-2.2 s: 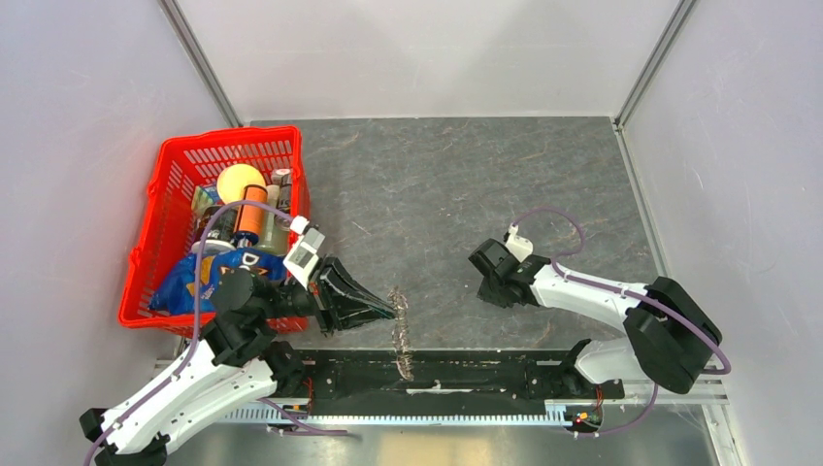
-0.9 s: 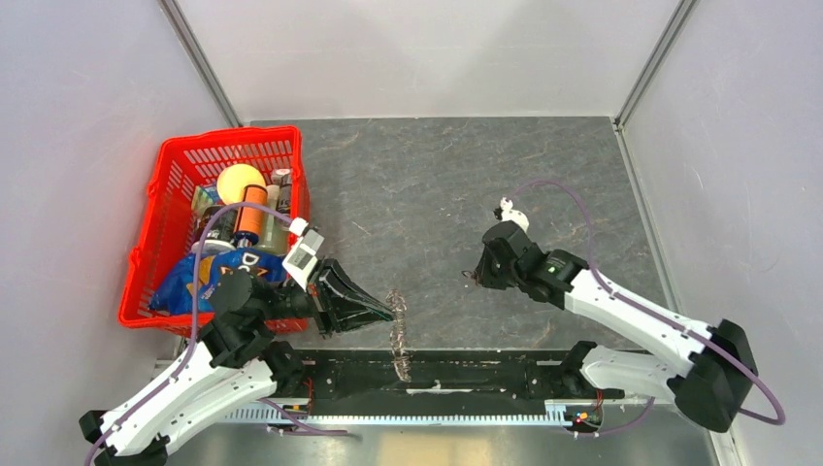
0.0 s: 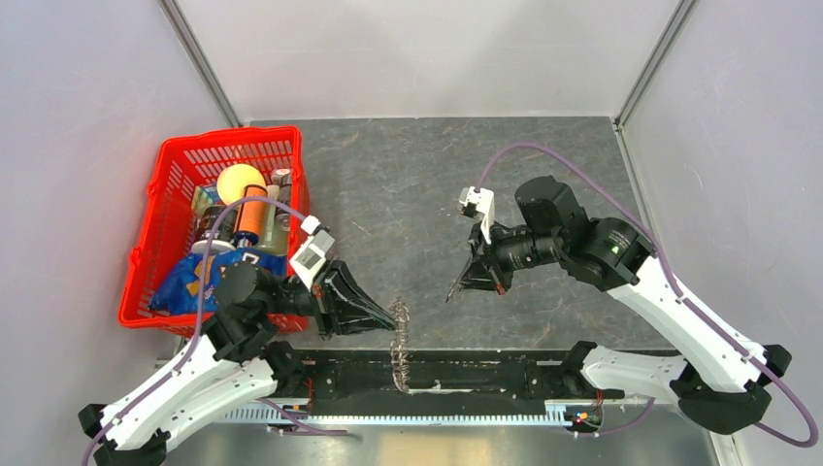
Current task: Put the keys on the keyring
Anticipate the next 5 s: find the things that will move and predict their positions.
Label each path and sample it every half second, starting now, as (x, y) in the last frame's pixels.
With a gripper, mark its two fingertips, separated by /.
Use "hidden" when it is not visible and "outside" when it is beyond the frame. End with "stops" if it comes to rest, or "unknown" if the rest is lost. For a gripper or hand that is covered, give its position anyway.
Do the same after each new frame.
key with black fob: (453, 293) (441, 305) (430, 316) (419, 323) (409, 326) (407, 329) (410, 332) (409, 332) (407, 332) (409, 336) (411, 342)
robot's right gripper: (456, 286)/(456, 286) (445, 297)/(445, 297) (434, 310)/(434, 310) (418, 315)/(418, 315) (402, 324)/(402, 324) (404, 329)/(404, 329) (410, 330)/(410, 330) (405, 328)/(405, 328) (403, 327)/(403, 327) (408, 335)/(408, 335) (412, 337)/(412, 337)

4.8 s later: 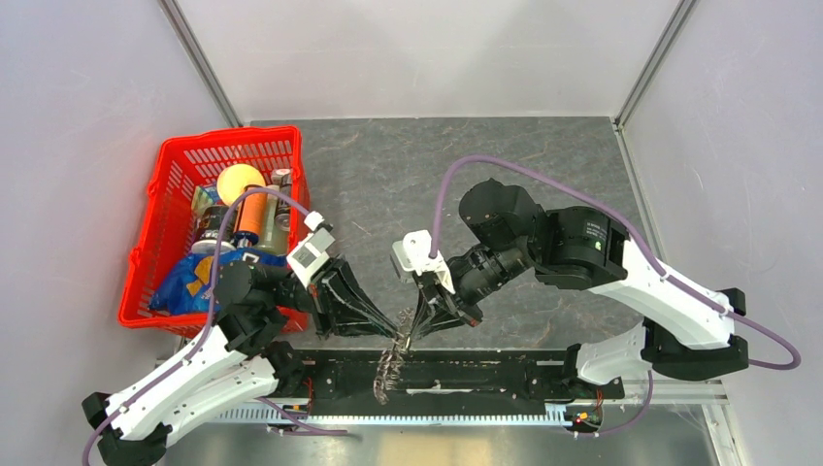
large keyring with many small rings: (393, 357) (393, 356) (399, 353) (400, 353) (393, 355) (388, 357) (389, 359) (394, 355) (403, 344) (408, 335) (409, 327)
key with black fob: (409, 341) (415, 340) (423, 328) (428, 314) (454, 289) (454, 295) (453, 287) (453, 287) (453, 287) hidden hidden
robot's left gripper: (398, 328)/(398, 328) (399, 327)/(399, 327) (398, 326)/(398, 326) (396, 327)/(396, 327) (393, 328)/(393, 328) (389, 332)/(389, 332) (386, 334)/(386, 334) (392, 327)/(392, 327) (402, 313)/(402, 313) (407, 301)/(407, 301) (407, 297)/(407, 297)
robot's right gripper: (411, 337)/(411, 337) (412, 335)/(412, 335) (429, 324)/(429, 324) (428, 309)/(428, 309) (457, 286)/(457, 286) (457, 292)/(457, 292) (447, 286)/(460, 284) (448, 249)/(457, 240) (436, 268)/(438, 260) (423, 289)/(422, 279) (414, 304)/(413, 293)

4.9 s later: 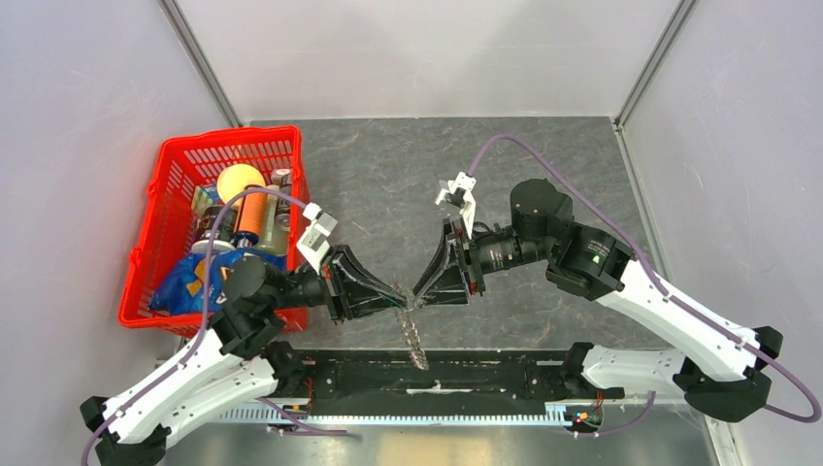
large keyring with many small rings: (409, 327) (411, 327) (407, 329) (404, 326) (404, 326) (404, 328) (405, 329) (406, 323) (410, 310) stops
robot's left gripper: (407, 298)/(407, 298) (406, 297)/(406, 297) (404, 296)/(404, 296) (405, 295)/(405, 295) (409, 302)/(408, 304) (408, 308)/(408, 308) (407, 307)/(407, 307) (407, 299)/(407, 299) (408, 288)/(408, 288) stops
robot's right gripper: (414, 302)/(413, 292) (409, 305)/(409, 297) (408, 303)/(408, 303) (408, 301)/(408, 301) (411, 304)/(411, 304) (410, 304)/(410, 304) (409, 305)/(409, 305) (406, 296)/(406, 296) (408, 284)/(408, 283) (404, 271)/(408, 265) (418, 269)/(427, 254)

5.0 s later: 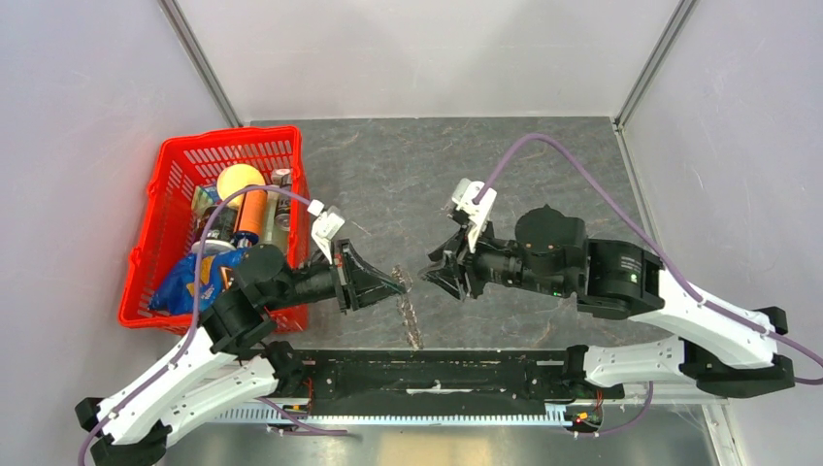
large keyring with many small rings: (406, 308) (398, 323) (395, 333) (392, 337) (391, 339) stops
robot's left gripper: (405, 286)/(405, 286) (397, 300)/(397, 300) (391, 311)/(391, 311) (391, 313)/(391, 313) (388, 316)/(388, 316) (385, 319)/(385, 319) stops
robot's right gripper: (420, 271)/(429, 255) (412, 307)/(417, 288) (407, 311)/(410, 294) (398, 304)/(401, 288) (439, 264)/(455, 248) (463, 281)/(481, 275) (452, 284)/(465, 282) (451, 285)/(460, 284) (453, 288)/(459, 287) (457, 287)/(457, 287) (459, 267)/(459, 267)

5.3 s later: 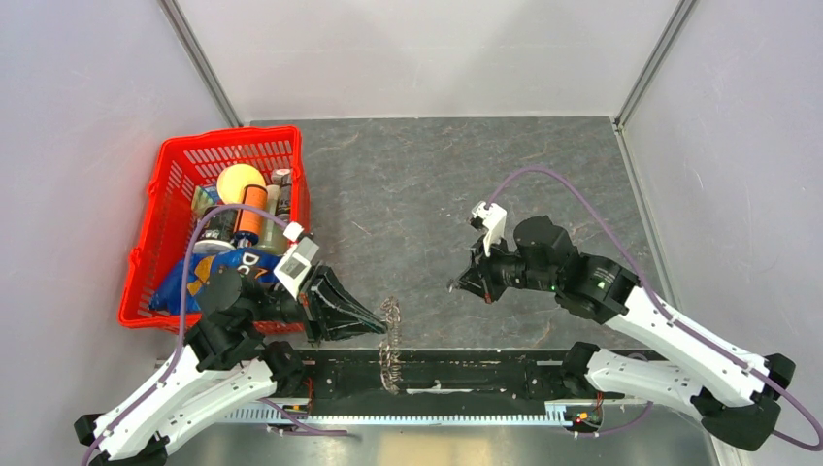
key with black fob: (453, 286) (440, 307) (428, 328) (417, 336) (412, 337) (410, 337) (410, 337) (408, 337) (404, 334) (401, 332) (398, 331)
robot's right gripper: (455, 283)/(455, 283) (452, 305)/(452, 305) (430, 321)/(430, 321) (416, 330)/(416, 330) (409, 329)/(409, 329) (409, 331)/(409, 331) (408, 330)/(408, 330) (406, 332)/(406, 332) (401, 330)/(401, 330) stops

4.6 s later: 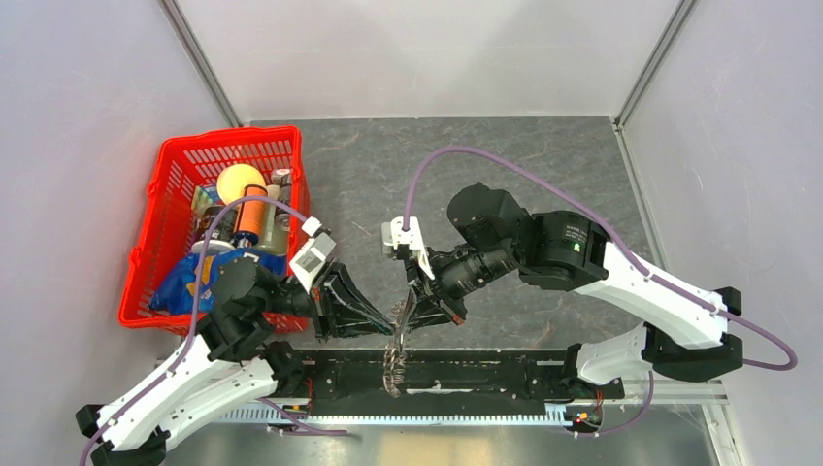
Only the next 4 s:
key with black fob: (400, 332) (397, 331) (397, 330) (399, 327) (397, 326) (385, 311) (383, 309) (406, 319) (410, 324)
robot's right gripper: (401, 327)/(401, 327) (399, 326)/(399, 326) (399, 325)/(399, 325) (397, 320)/(397, 320) (396, 319)/(396, 319) (380, 306)/(380, 306) (378, 301)/(378, 301) (415, 309)/(415, 309) (415, 314)/(415, 314)

